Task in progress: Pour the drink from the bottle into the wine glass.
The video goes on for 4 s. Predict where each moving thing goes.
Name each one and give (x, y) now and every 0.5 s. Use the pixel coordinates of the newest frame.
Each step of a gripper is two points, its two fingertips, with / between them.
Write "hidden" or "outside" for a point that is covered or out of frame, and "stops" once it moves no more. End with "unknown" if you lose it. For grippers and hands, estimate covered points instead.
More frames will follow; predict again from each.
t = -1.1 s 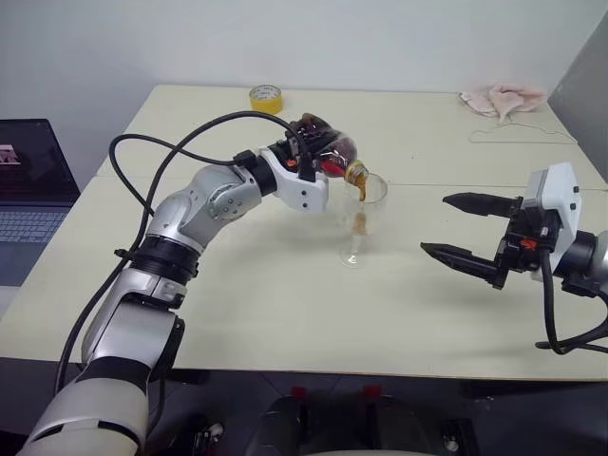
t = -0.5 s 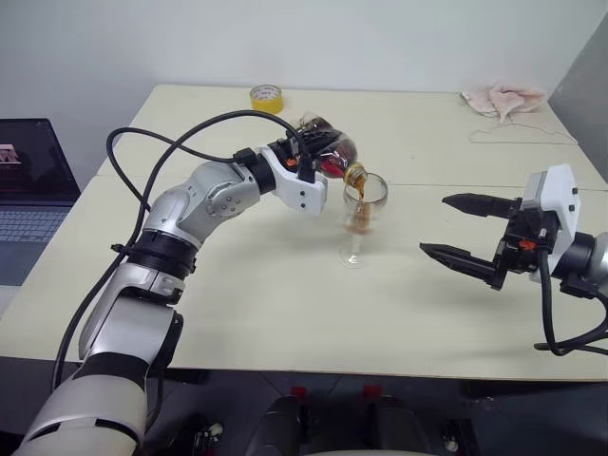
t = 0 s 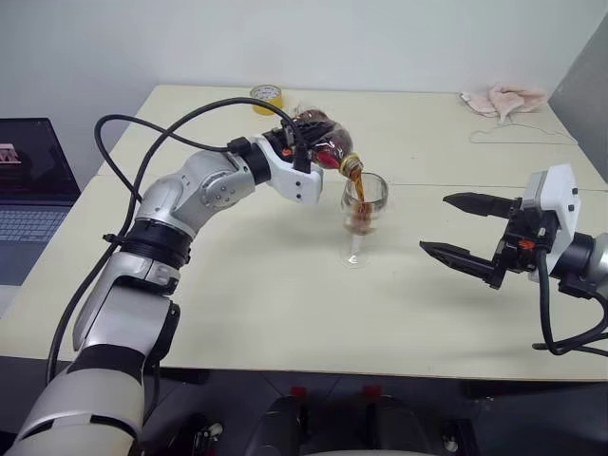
plastic drink bottle with red label: (321, 137) (320, 133) (323, 125) (326, 117) (292, 133) (251, 155) (211, 177) (212, 180) (213, 182)
left gripper: (334, 125)/(321, 151) (333, 121)/(320, 147) (333, 110)/(324, 138) (333, 100)/(328, 128) (290, 122)/(300, 142) (244, 153)/(265, 163) (199, 183)/(231, 184) (199, 186)/(232, 187) (199, 188)/(233, 189)

